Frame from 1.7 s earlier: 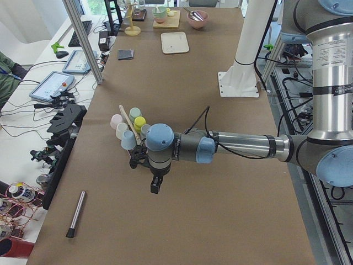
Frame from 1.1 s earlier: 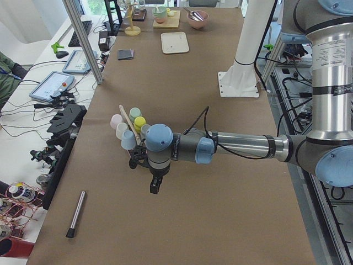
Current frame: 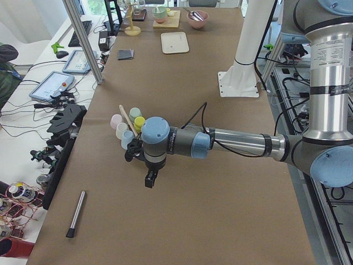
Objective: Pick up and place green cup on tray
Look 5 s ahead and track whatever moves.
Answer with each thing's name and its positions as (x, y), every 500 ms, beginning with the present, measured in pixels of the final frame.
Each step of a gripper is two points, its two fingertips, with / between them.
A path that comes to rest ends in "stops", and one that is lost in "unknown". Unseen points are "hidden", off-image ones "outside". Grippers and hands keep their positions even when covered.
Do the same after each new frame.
robot's left gripper: (152, 184)/(159, 165) (149, 179)/(157, 161) (142, 160)/(151, 144) (135, 135)/(147, 122) (135, 118)/(148, 109) (136, 102)/(150, 96) (134, 93)/(148, 88) (131, 92)/(146, 90) (129, 94)/(144, 96) (125, 94)/(138, 102) (130, 91)/(141, 103)
robot's right gripper: (176, 4)/outside (175, 4)/outside (176, 7)/(177, 2) (173, 16)/(174, 11) (170, 27)/(171, 22) (171, 31)/(173, 26) (173, 33)/(174, 29) (173, 34)/(175, 31) stops

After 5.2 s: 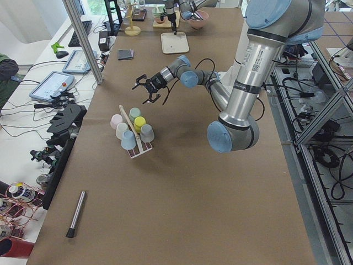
cream tray: (175, 43) (174, 46) (173, 49) (172, 52) (173, 62) (175, 72) (176, 79) (175, 81) (176, 83) (177, 85) (178, 87)
robot's left gripper: (133, 91)/(142, 104) (136, 95)/(144, 108) (137, 101)/(144, 114) (136, 103)/(144, 115) (133, 106)/(141, 118) (131, 109)/(138, 121) (131, 111)/(138, 123) (131, 111)/(138, 123) (131, 112)/(137, 123) (130, 113)/(135, 121) (130, 111)/(135, 119)
robot's right gripper: (176, 34)/(176, 32) (176, 34)/(176, 34) (174, 32)/(174, 32) (174, 38)/(174, 38) (177, 52)/(177, 51) (179, 60)/(179, 60) (179, 67)/(179, 66) (180, 68)/(180, 67) (181, 69)/(181, 69) (180, 68)/(180, 66) (169, 55)/(171, 51)

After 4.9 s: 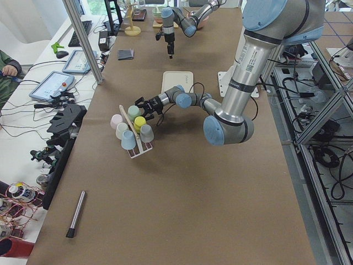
green cup: (134, 113) (135, 106) (136, 99) (138, 92) (142, 85) (148, 78) (160, 74) (171, 70) (180, 67) (179, 73) (178, 80)
robot's left gripper: (130, 111)/(135, 120) (131, 109)/(135, 118) (132, 103)/(136, 112) (134, 89)/(138, 98) (138, 77)/(140, 87) (144, 74)/(147, 85) (155, 73)/(160, 81) (168, 67)/(176, 70) (175, 60)/(184, 59) (173, 67)/(181, 65) (172, 74)/(180, 71)
robot's right gripper: (171, 59)/(173, 55) (162, 40)/(163, 35) (162, 18)/(163, 12) (171, 0)/outside outside outside outside outside stops

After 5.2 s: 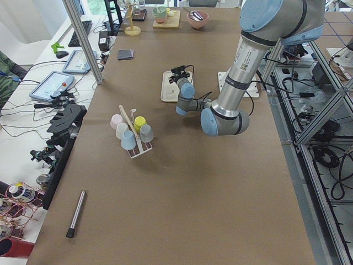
robot's left gripper: (172, 75)/(180, 72) (173, 74)/(181, 72) (173, 76)/(180, 73) (172, 77)/(179, 74) (170, 80)/(180, 77) (169, 82)/(181, 79) (170, 80)/(182, 76) (169, 76)/(180, 72) (163, 74)/(173, 70) (151, 74)/(161, 70) (143, 75)/(153, 73)

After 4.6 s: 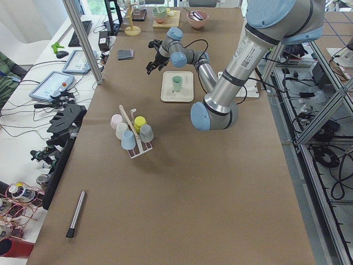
robot's left gripper: (149, 74)/(159, 71) (143, 77)/(153, 74) (140, 84)/(151, 79) (132, 94)/(143, 85) (125, 125)/(136, 113) (139, 173)/(150, 157) (153, 194)/(162, 175) (162, 199)/(168, 180) (158, 186)/(162, 166) (157, 187)/(162, 167) (159, 189)/(164, 169)

